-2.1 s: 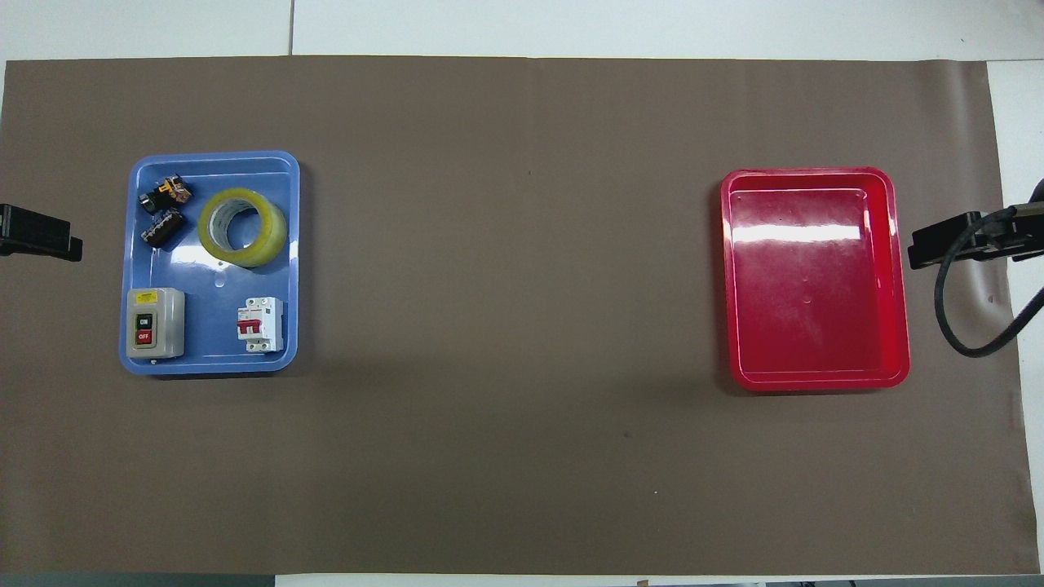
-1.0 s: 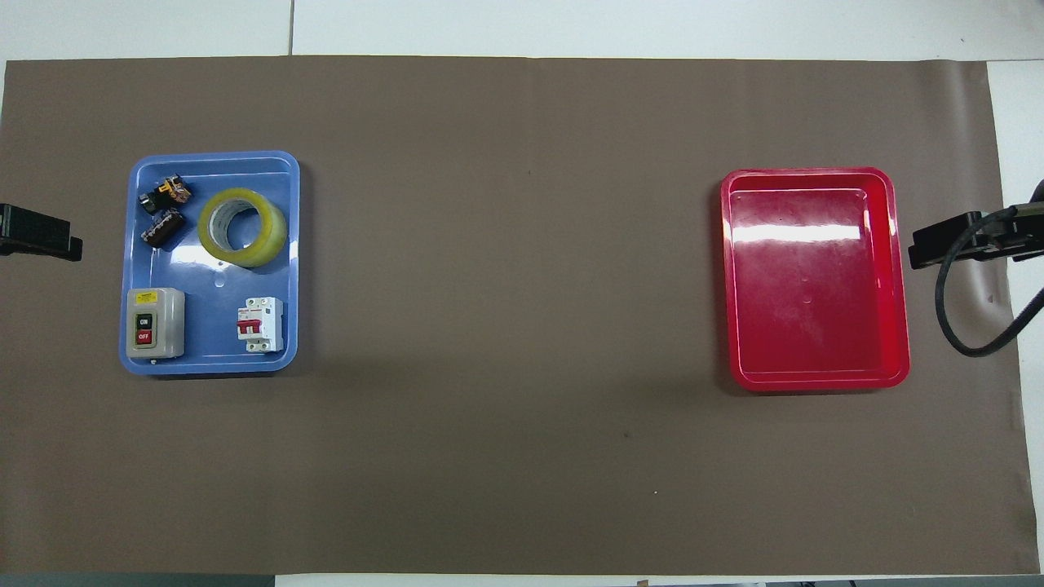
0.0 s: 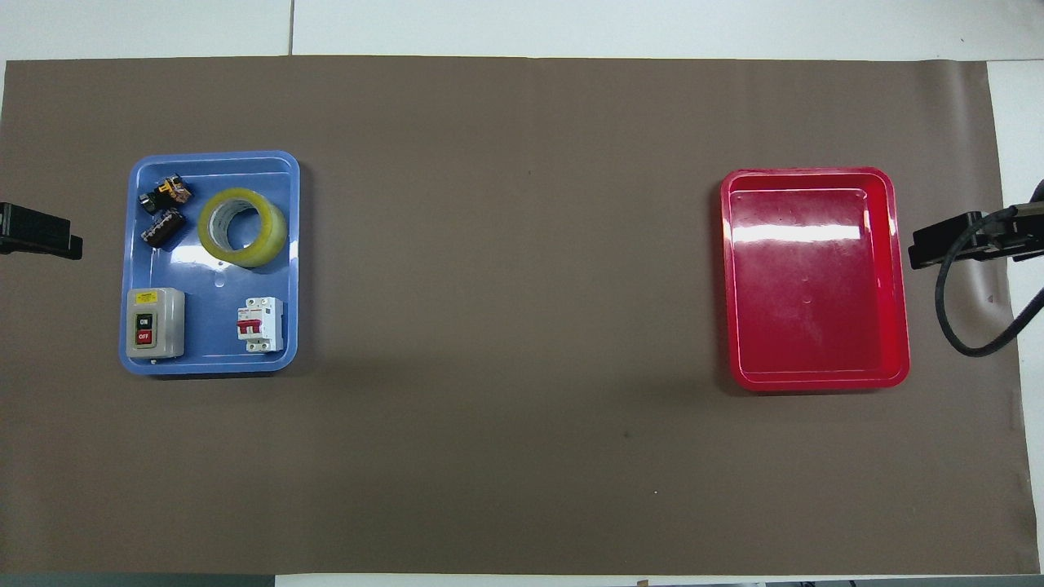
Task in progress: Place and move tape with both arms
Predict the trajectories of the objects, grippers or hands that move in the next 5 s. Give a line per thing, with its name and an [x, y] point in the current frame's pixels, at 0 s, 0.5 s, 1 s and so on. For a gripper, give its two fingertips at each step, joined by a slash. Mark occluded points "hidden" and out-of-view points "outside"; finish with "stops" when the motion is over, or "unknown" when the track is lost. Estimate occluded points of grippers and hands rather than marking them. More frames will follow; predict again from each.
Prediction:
yellow tape roll: [243, 227] [243, 227] [243, 227] [243, 227] [243, 227] [239, 228] [232, 234] [315, 224] [437, 243] [516, 281] [522, 284]
robot's left gripper: [69, 246]/outside [106, 218]/[23, 222] [183, 205]/[115, 207] [226, 213]/[166, 217] [237, 234]/[183, 239] [225, 238]/[203, 241] [185, 235]/[171, 237] [270, 226]/[256, 230] [416, 250]/[403, 256] [496, 286]/[484, 291] [504, 284]/[483, 294]

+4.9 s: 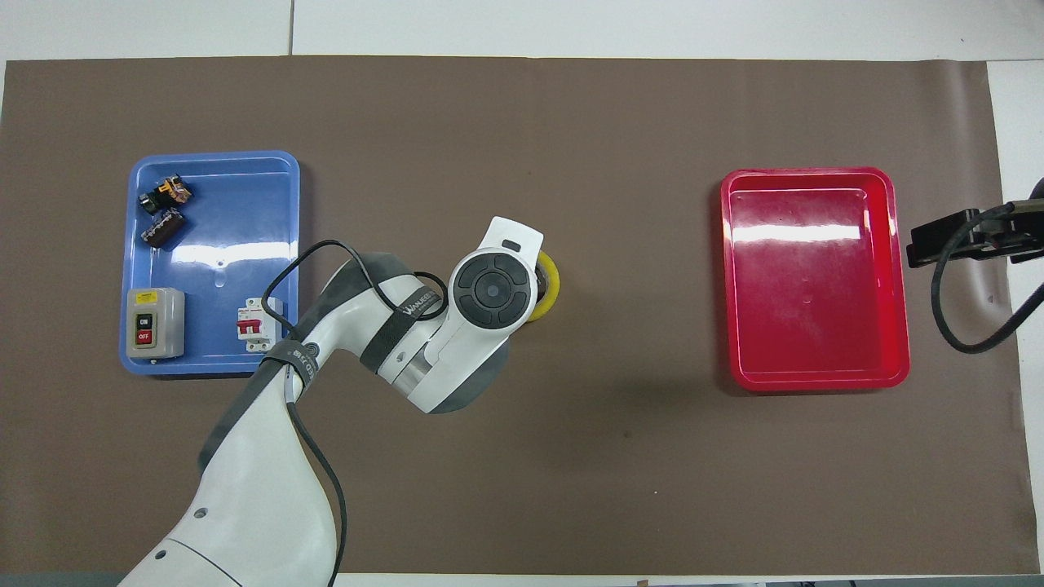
yellow tape roll: [522, 284] [522, 284] [522, 284] [522, 284] [522, 284] [522, 284] [522, 284] [535, 277] [616, 251] [760, 245] [806, 264]
robot's left gripper: [501, 287]/[485, 294] [480, 240]/[424, 266] [359, 220]/[292, 238] [221, 247]/[144, 255] [124, 245]/[41, 256] [119, 245]/[35, 256] [117, 247]/[32, 257] [112, 251]/[27, 258] stops
robot's right gripper: [1013, 251]/[917, 255] [1007, 253]/[912, 259] [877, 234]/[792, 258] [661, 239]/[594, 258] [591, 258]/[532, 271] [580, 272]/[525, 285] [570, 281]/[537, 289] [561, 280]/[549, 283] [655, 241]/[641, 243] [800, 236]/[786, 241] [838, 249]/[826, 254]

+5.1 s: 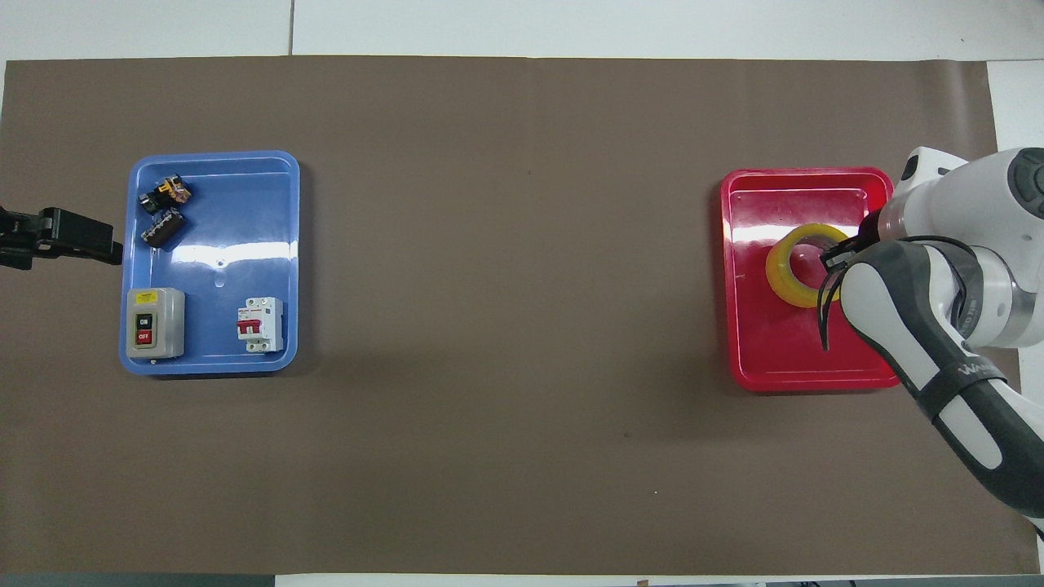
robot's right gripper: [841, 250]/[828, 256] [838, 258]/[826, 264] [841, 261]/[829, 267] [853, 251]/[820, 265] [860, 226]/[793, 236] [937, 229]/[852, 225] [1019, 249]/[922, 233] [995, 250]/[900, 237] [995, 256]/[898, 248] stops

